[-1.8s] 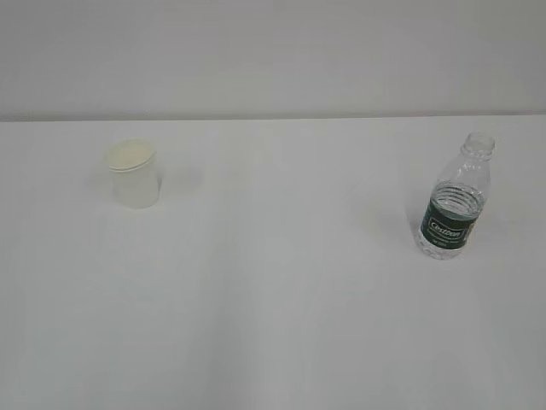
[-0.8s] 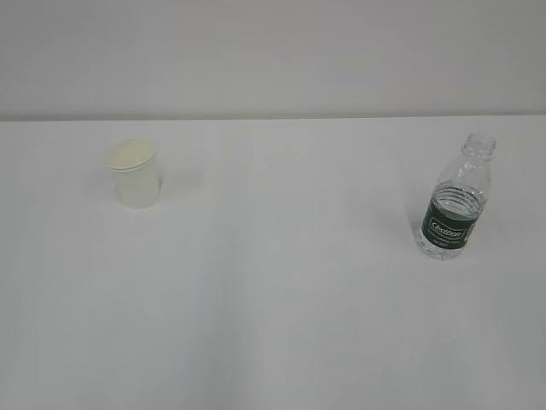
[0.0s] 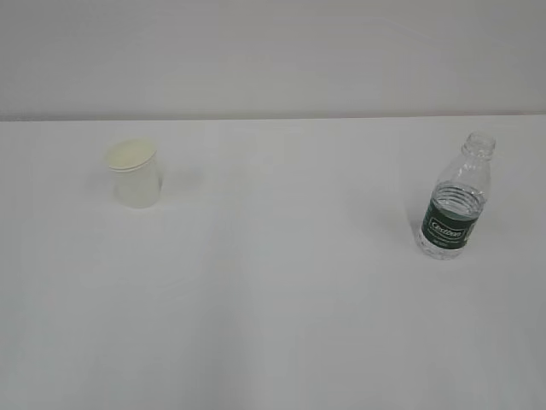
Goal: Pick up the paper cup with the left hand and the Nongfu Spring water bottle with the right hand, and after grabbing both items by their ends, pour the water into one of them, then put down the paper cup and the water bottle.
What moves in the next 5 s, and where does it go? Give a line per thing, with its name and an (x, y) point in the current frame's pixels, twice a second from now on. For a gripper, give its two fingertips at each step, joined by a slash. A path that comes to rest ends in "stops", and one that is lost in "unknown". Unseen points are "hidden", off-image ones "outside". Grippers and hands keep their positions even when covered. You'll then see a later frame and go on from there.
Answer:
robot's left gripper: outside outside outside outside outside outside outside/(27, 247) outside/(41, 275) outside/(8, 259) outside/(33, 297) (12, 262)/(52, 264)
robot's right gripper: outside outside outside outside outside (508, 175)/outside (502, 236)/outside (488, 259)/(540, 249) (472, 286)/(520, 280) (461, 320)/(507, 313) (455, 304)/(500, 297)

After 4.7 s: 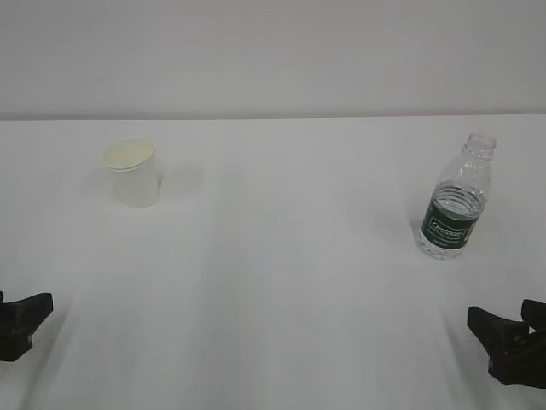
robot's left gripper: outside/(40, 288) (23, 242)/(62, 245) (36, 223)/(73, 226) (32, 223)/(78, 227) (32, 223)/(77, 227) (50, 208)/(92, 211) (52, 196)/(93, 198) stops
robot's right gripper: (460, 319)/(506, 312) (452, 293)/(497, 287) (452, 293)/(497, 287) (443, 263)/(492, 252) (444, 257)/(494, 243) (443, 249)/(493, 236) (431, 241)/(477, 229) (423, 236)/(467, 225) (417, 227)/(458, 217) (414, 210)/(455, 200) (414, 218)/(454, 208)

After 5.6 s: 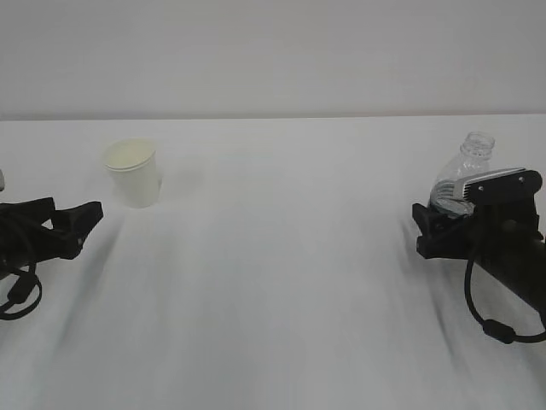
clear water bottle with green label: (454, 196) (453, 196) (453, 193) (455, 172) (459, 149) stops
robot's left gripper: (54, 196)/(93, 199) (54, 196)/(93, 199) (54, 196)/(93, 199) (55, 196)/(94, 200) (74, 202)/(110, 208) (81, 175)/(118, 182) (96, 184)/(131, 190) (103, 184)/(137, 190) (107, 177)/(140, 183) (119, 168)/(152, 174) (133, 163)/(164, 170)
robot's right gripper: (415, 219)/(452, 210) (416, 219)/(449, 210) (417, 219)/(448, 211) (418, 193)/(450, 185) (420, 173)/(453, 162) stops

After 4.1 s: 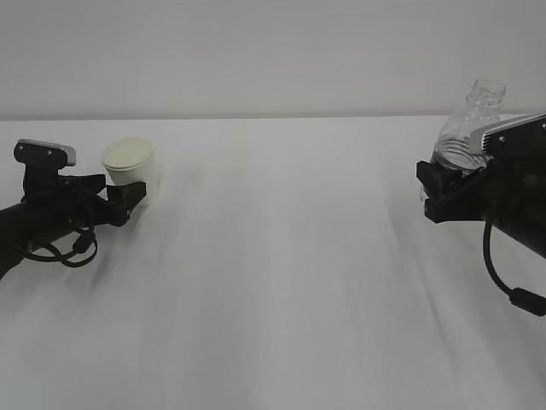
white paper cup: (132, 172) (134, 170) (135, 168) (136, 166) (136, 163) (140, 159) (146, 155) (170, 155) (233, 168) (291, 193) (330, 209)
clear water bottle with green label: (460, 148) (460, 147) (460, 147) (460, 147) (460, 147) (460, 147) (460, 146) (459, 140) (461, 135) (467, 137) (476, 138)
robot's left gripper: (108, 174)/(141, 180) (128, 167)/(160, 174) (133, 161)/(164, 168) (132, 162)/(163, 168) (135, 156)/(161, 161) (150, 158)/(172, 164) (157, 146)/(175, 155) (184, 146)/(199, 157) (258, 163)/(271, 180) (317, 186)/(329, 208) (353, 202)/(366, 228)
robot's right gripper: (420, 174)/(452, 164) (420, 174)/(452, 163) (420, 174)/(452, 163) (420, 174)/(452, 163) (420, 174)/(452, 163) (420, 173)/(452, 163) (417, 175)/(448, 164) (419, 166)/(452, 153) (419, 162)/(451, 146) (424, 168)/(455, 149) (441, 171)/(471, 147)

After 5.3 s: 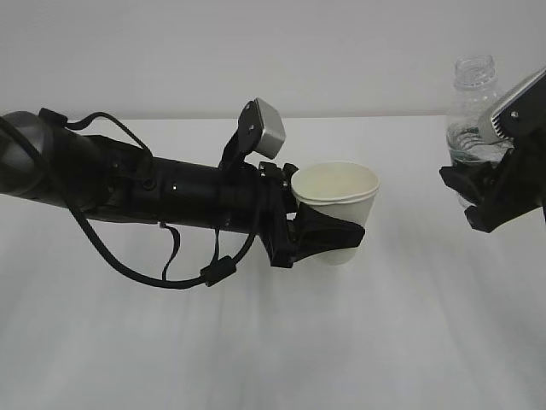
white paper cup: (335, 211) (355, 204) (354, 204) (358, 200) (368, 201) (374, 208) (376, 213) stops
clear water bottle with green label: (479, 137) (458, 137) (458, 135) (460, 135) (465, 138) (468, 143) (469, 145) (471, 146) (470, 136) (469, 126) (468, 117)
robot's left gripper: (357, 202)/(370, 228) (376, 194)/(391, 222) (375, 194)/(390, 222) (379, 182)/(394, 210) (391, 191)/(406, 220) (399, 199)/(414, 230) (399, 200)/(414, 232) (399, 207)/(412, 240) stops
robot's right gripper: (444, 173)/(473, 147) (430, 170)/(455, 138) (433, 170)/(453, 135) (434, 164)/(449, 125) (439, 163)/(450, 123) (441, 167)/(447, 126) (444, 169)/(445, 128) (451, 167)/(450, 125) (452, 150)/(449, 108) (453, 149)/(448, 108) (453, 135)/(449, 94)

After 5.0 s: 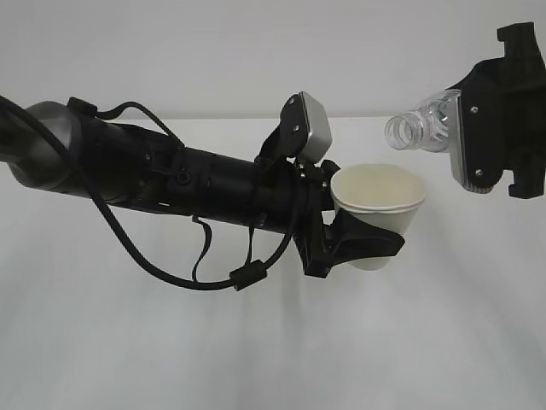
clear water bottle with green label: (468, 117) (468, 116) (468, 118) (461, 114) stops
robot's right gripper: (453, 135)/(449, 94) (453, 135)/(449, 94) (453, 135)/(449, 94) (449, 128)/(442, 87) (448, 127)/(439, 86) (452, 125)/(444, 84) stops

